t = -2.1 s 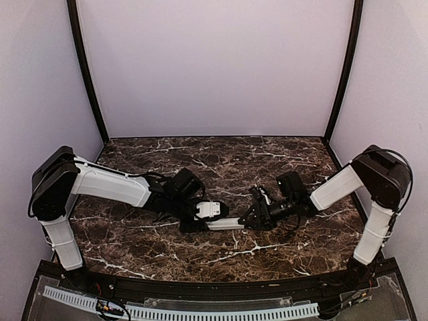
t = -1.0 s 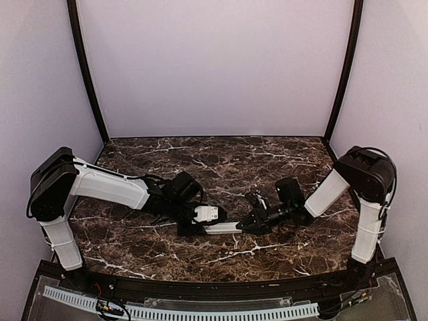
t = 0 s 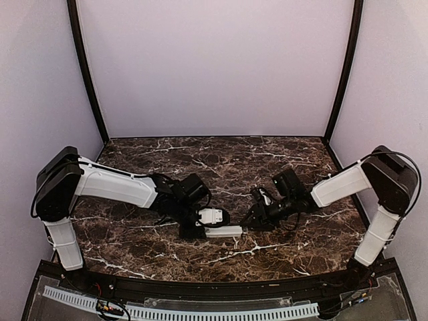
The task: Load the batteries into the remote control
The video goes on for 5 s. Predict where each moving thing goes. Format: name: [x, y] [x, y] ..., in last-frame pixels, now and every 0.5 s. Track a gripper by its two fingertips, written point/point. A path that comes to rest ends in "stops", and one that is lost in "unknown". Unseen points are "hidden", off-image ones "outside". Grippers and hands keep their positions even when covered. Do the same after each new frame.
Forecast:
robot's left gripper: [204, 230]/[204, 238] [205, 226]/[206, 241] [208, 211]/[210, 224] [210, 223]/[210, 223] [208, 229]/[209, 230] [210, 230]/[210, 230] [210, 231]/[211, 231] [205, 207]/[205, 208] [188, 227]/[188, 227] [194, 235]/[194, 235] [195, 239]/[195, 239]
robot's right gripper: [241, 224]/[249, 228] [247, 219]/[255, 221] [238, 220]/[238, 220] [233, 227]/[233, 227] [231, 226]/[231, 226] [232, 228]/[232, 228] [246, 217]/[246, 217] [250, 220]/[250, 220] [248, 229]/[248, 229] stops

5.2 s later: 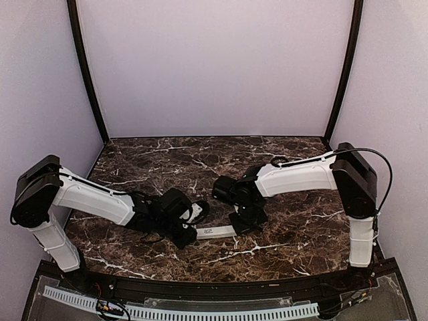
robot's left gripper: [195, 239]/[195, 239] [194, 238]/[194, 238] [192, 236]/[192, 236] [192, 238]/[192, 238] [190, 235]/[191, 235] [190, 234]/[190, 234] stops
robot's right gripper: [247, 232]/[247, 232] [247, 232]/[247, 232] [244, 231]/[244, 231] [242, 230]/[242, 230] [244, 228]/[244, 228] [251, 222]/[251, 222] [231, 223]/[231, 223] [228, 228]/[228, 228] [225, 228]/[225, 228] [229, 227]/[229, 227] [230, 228]/[230, 228]

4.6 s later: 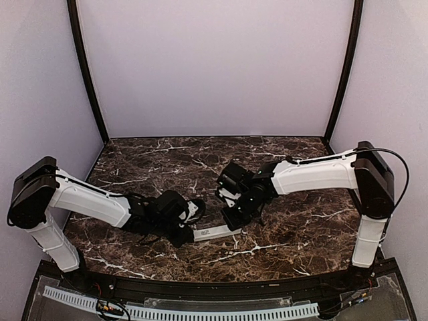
robot's left gripper: [190, 234]/[190, 234] [189, 229]/[190, 230] [180, 220]/[181, 221] [164, 209]/[167, 211] [158, 212]/[163, 214] [158, 210]/[164, 212] stops
robot's right gripper: [230, 227]/[230, 227] [230, 228]/[230, 228] [210, 228]/[217, 217] [197, 228]/[197, 228] [195, 234]/[195, 234] [200, 237]/[200, 237] [199, 237]/[200, 237] [199, 230]/[207, 216] [206, 236]/[212, 224] [205, 234]/[208, 227] [205, 233]/[208, 227]

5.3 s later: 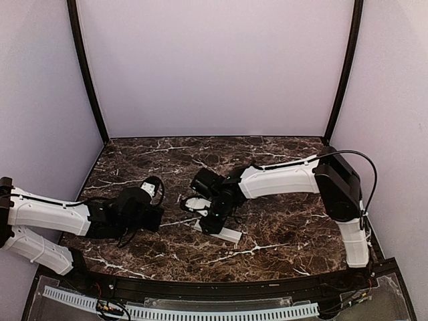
white remote control: [218, 231] [224, 216] [230, 199] [229, 186] [227, 178] [224, 176] [221, 176] [218, 177] [215, 181] [209, 167] [211, 170]
robot's left gripper: [156, 208]/[163, 211] [164, 206]/[174, 209] [193, 182]/[211, 190] [210, 191]/[227, 191] [220, 189]/[233, 187] [222, 187]/[232, 184] [222, 187]/[228, 186] [221, 187]/[226, 185] [206, 191]/[212, 193] [195, 173]/[200, 178] [202, 170]/[203, 176]
robot's right gripper: [205, 232]/[208, 226] [210, 209]/[215, 205] [221, 191]/[227, 189] [222, 172]/[228, 172] [218, 168]/[225, 168] [215, 167]/[221, 167] [213, 168]/[219, 168] [212, 166]/[219, 166] [213, 143]/[227, 143] [232, 155]/[246, 159] [233, 160]/[244, 171]

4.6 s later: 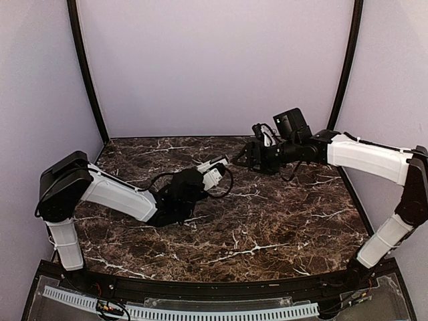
white remote control: [209, 167] [212, 171] [214, 175] [215, 174] [215, 172] [217, 174] [221, 183] [227, 200] [229, 215] [231, 221] [231, 223]
robot's left gripper: [195, 168]/[199, 174] [203, 170]/[204, 176] [203, 169]/[204, 175] [205, 169]/[206, 175] [204, 167]/[206, 172] [204, 168]/[206, 174] [208, 179]/[212, 192] [218, 205]/[224, 228] [214, 208]/[221, 227] [219, 217]/[223, 228] [223, 222]/[226, 229]
robot's right gripper: [234, 162]/[248, 168] [232, 160]/[242, 172] [229, 170]/[240, 184] [224, 169]/[228, 179] [225, 168]/[227, 173] [226, 170]/[227, 175] [232, 181]/[234, 186] [236, 195]/[238, 199] [239, 211]/[241, 215] [240, 216]/[241, 220] [240, 218]/[242, 221]

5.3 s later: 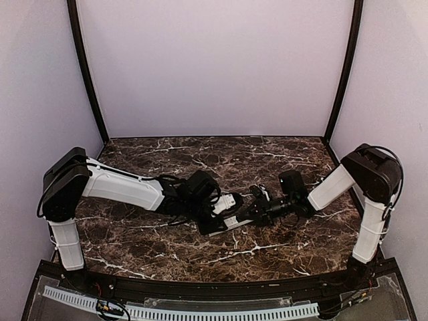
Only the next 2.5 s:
robot's left gripper: [223, 223]/[226, 230] [226, 225]/[229, 232] [226, 227]/[229, 234] [224, 229]/[227, 241] [221, 223]/[228, 246] [149, 162]/[172, 166]
robot's right gripper: [240, 218]/[242, 221] [241, 220]/[246, 225] [241, 208]/[256, 218] [255, 209]/[276, 215] [261, 205]/[283, 210] [309, 169]/[327, 179]

